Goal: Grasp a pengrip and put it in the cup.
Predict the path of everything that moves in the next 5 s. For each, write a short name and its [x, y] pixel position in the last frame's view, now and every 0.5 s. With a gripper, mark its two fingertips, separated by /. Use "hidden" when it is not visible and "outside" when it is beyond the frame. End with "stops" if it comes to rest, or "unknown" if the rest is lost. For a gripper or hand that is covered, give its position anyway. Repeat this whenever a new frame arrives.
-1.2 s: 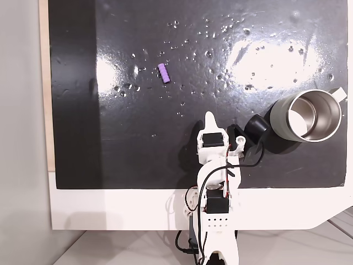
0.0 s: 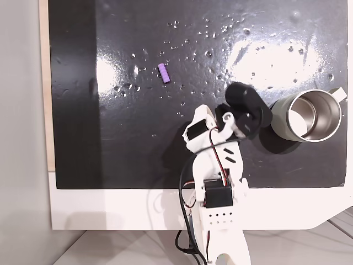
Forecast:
purple pengrip: [164, 73] [164, 73] [164, 73] [164, 73] hidden hidden hidden hidden hidden hidden [330, 107]
gripper: [207, 105]/[207, 105] [195, 98]/[195, 98] [184, 80]/[184, 80] [182, 75]/[174, 77] [178, 65]/[160, 70] [176, 71]/[159, 76] [175, 70]/[174, 70] [213, 72]/[212, 72] [298, 95]/[297, 95] [346, 105]/[345, 104] [345, 104]/[323, 88]

